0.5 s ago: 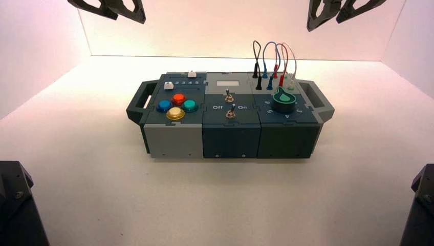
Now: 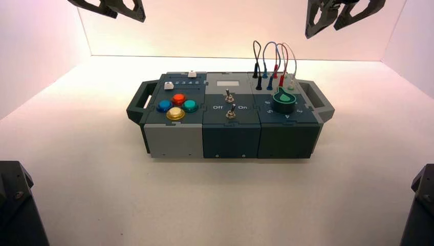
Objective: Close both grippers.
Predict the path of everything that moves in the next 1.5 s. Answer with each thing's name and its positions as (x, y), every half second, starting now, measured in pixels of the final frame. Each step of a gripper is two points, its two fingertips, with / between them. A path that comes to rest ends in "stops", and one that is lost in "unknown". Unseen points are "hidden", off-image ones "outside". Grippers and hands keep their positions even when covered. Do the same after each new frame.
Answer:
left gripper: (116, 18)/(143, 22) (115, 22)/(143, 26) (122, 26)/(137, 28) (128, 30)/(131, 30)
right gripper: (307, 38)/(336, 29) (307, 39)/(336, 30) (313, 39)/(332, 33) (319, 39)/(328, 36)

